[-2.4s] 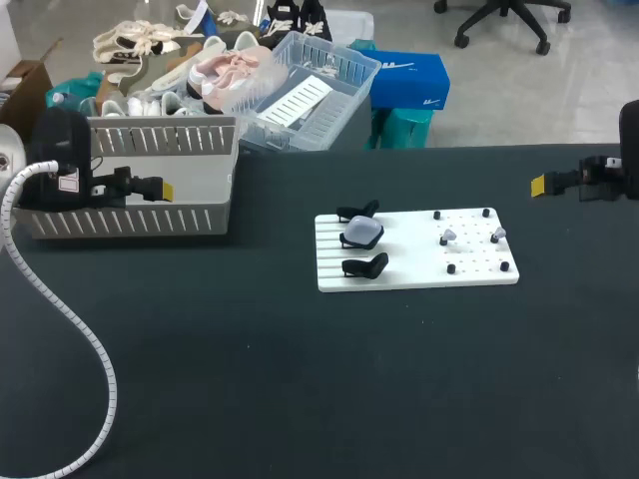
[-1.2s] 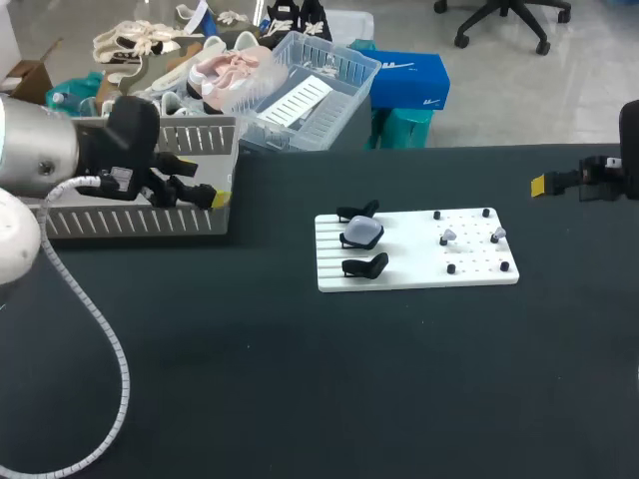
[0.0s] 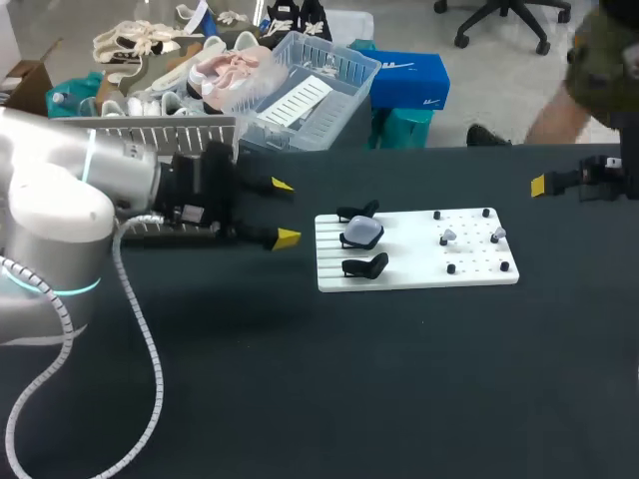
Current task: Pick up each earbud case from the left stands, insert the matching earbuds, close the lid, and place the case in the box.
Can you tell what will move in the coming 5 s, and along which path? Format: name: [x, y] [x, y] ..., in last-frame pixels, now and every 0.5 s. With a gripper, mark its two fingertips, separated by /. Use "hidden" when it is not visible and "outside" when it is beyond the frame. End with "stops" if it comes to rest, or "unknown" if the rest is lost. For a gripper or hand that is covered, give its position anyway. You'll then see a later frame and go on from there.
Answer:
robot's left gripper: [291, 196]/[297, 237] [311, 213]/[319, 254] [328, 215]/[336, 254] [341, 214]/[352, 252] [346, 220]/[357, 251] [350, 222]/[360, 247] [352, 227]/[360, 244] [354, 230]/[359, 242] stops

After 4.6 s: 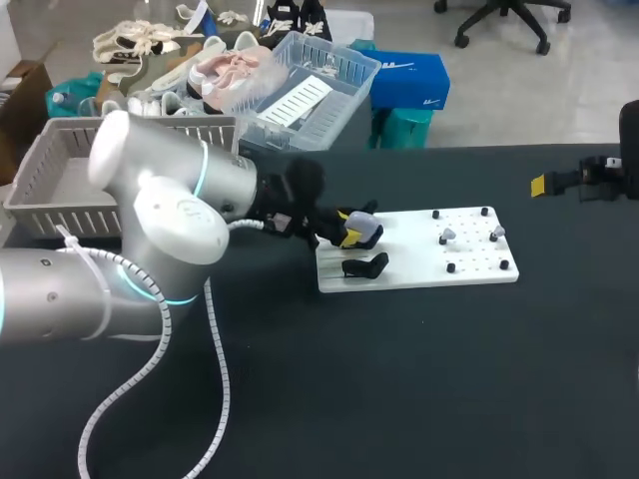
lavender earbud case: [361, 227] [361, 226] [356, 206] [353, 191] [360, 180] [378, 181] [383, 185] [388, 188] [393, 190] [398, 192] [401, 188]
robot's left gripper: [352, 229]/[357, 239] [352, 227]/[356, 237] [349, 206]/[353, 216] [347, 192]/[351, 203] [354, 180]/[358, 192] [372, 183]/[377, 195] [377, 187]/[381, 200] [378, 193]/[382, 206] [380, 189]/[383, 203] [393, 193]/[396, 208] [393, 190]/[396, 204]
robot's right gripper: [536, 190]/[580, 194] [536, 190]/[580, 194] [536, 190]/[580, 194] [508, 179]/[552, 175] [455, 189]/[494, 179] [418, 196]/[452, 185] [406, 194]/[437, 184] [409, 187]/[440, 178] [435, 183]/[470, 172] [463, 210]/[504, 204] [470, 219]/[513, 215]

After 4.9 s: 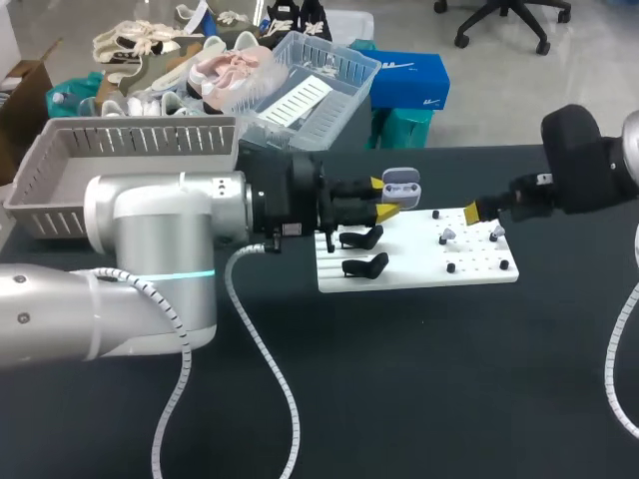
robot's right gripper: [470, 219]/[513, 215] [477, 233]/[522, 227] [510, 251]/[551, 230] [512, 256]/[551, 227] [485, 257]/[520, 225] [491, 239]/[508, 225] [492, 240]/[510, 228] [493, 240]/[508, 231] [497, 239]/[507, 234] [499, 238]/[506, 234] [500, 228]/[507, 224]

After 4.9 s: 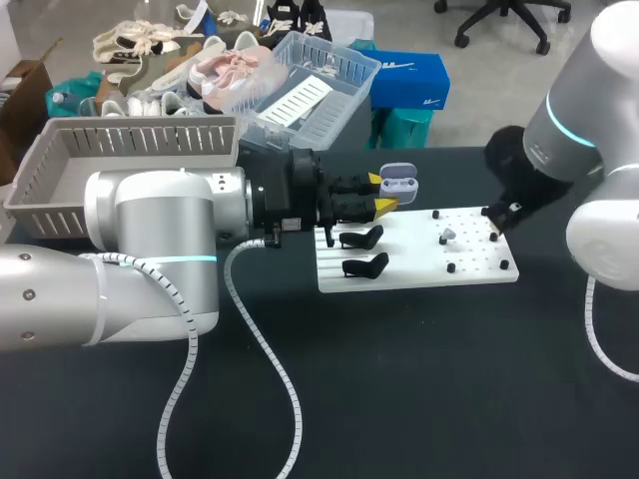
lavender earbud: hidden hidden hidden hidden [491, 232] [465, 206] [445, 193] [428, 185] [411, 176] [407, 177] [406, 180]
robot's right gripper: [500, 229]/[506, 225] [508, 228]/[514, 224] [508, 229]/[515, 224] [511, 231]/[521, 230] [495, 241]/[505, 244] [462, 210]/[473, 213] [433, 180]/[443, 184] [414, 169]/[424, 172] [408, 175]/[418, 178] stops

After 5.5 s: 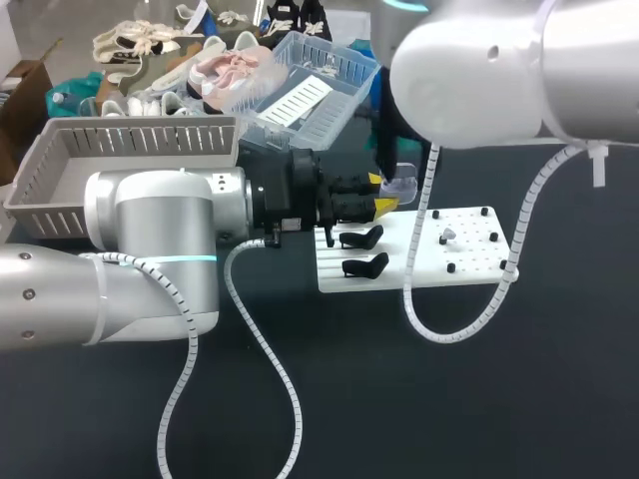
lavender earbud: [448, 235] [448, 235] [448, 235] hidden hidden hidden [448, 235] [448, 235] [450, 234] [457, 233] [464, 231]
robot's right gripper: [396, 180]/[421, 187] [393, 188]/[423, 191] [439, 236]/[469, 235] [458, 257]/[487, 252] [467, 253]/[495, 255] [446, 240]/[473, 243] [444, 238]/[469, 243] [440, 239]/[463, 244] [440, 239]/[455, 242] [445, 240]/[453, 242] [456, 231]/[465, 233]

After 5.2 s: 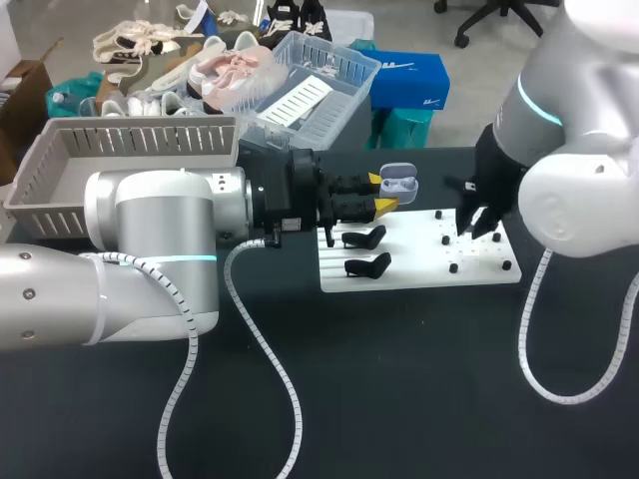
lavender earbud: [467, 231] [466, 240] [444, 224] [416, 200] [389, 177] [395, 176] [397, 179] stops
robot's right gripper: [464, 233]/[473, 235] [463, 245]/[473, 246] [442, 237]/[452, 236] [395, 190]/[406, 188] [383, 178]/[393, 176] [391, 178]/[400, 176] stops

